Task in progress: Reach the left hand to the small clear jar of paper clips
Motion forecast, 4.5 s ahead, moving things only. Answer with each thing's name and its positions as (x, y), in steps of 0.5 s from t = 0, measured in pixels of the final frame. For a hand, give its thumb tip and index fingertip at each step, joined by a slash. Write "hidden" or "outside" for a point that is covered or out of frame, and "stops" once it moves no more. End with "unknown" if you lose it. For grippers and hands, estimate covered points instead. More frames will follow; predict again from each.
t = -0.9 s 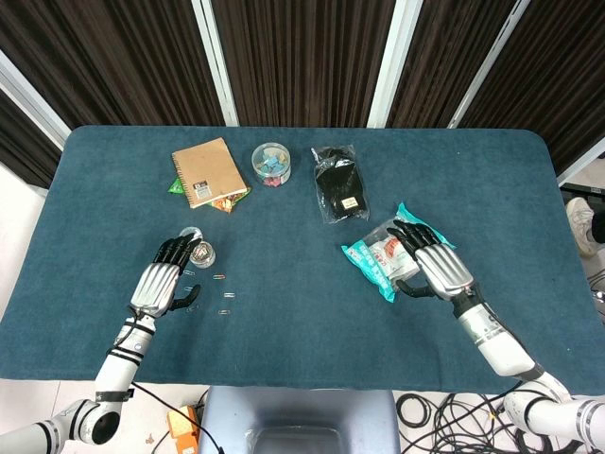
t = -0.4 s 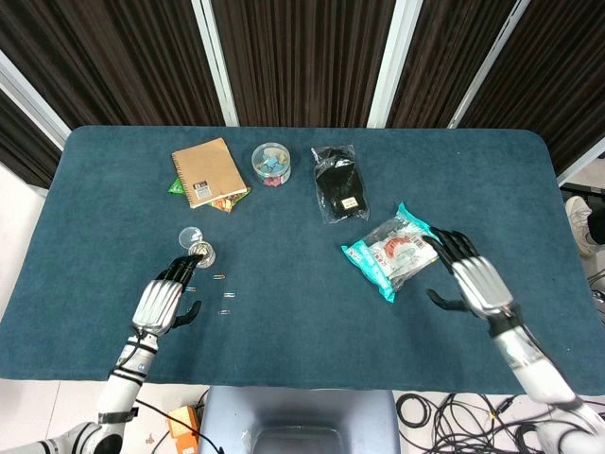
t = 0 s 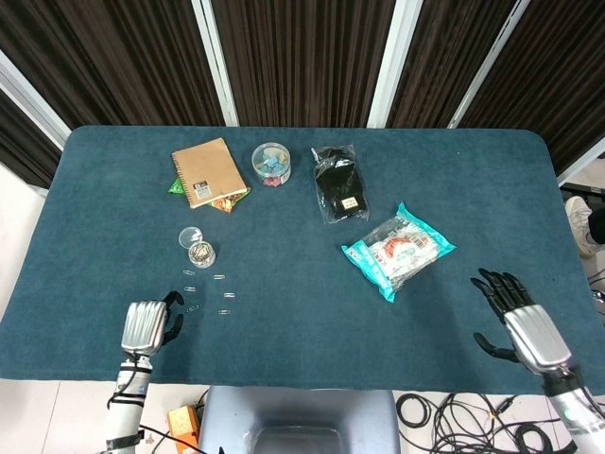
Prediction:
left robot hand: (181, 315)/(182, 303) (192, 311)/(193, 302) (196, 310)/(195, 304) (194, 309)/(195, 304) (191, 306)/(192, 301) (183, 289)/(183, 285) (189, 265)/(189, 260) (202, 255)/(202, 249) (204, 259)/(204, 245) (202, 260)/(202, 239)
right robot hand: (475, 335)/(472, 279) (479, 336)/(476, 281) (478, 339)/(474, 283) (477, 340)/(472, 285) (477, 342)/(471, 287) (479, 342)/(473, 287) (486, 338)/(481, 283) (492, 336)/(489, 280) stops

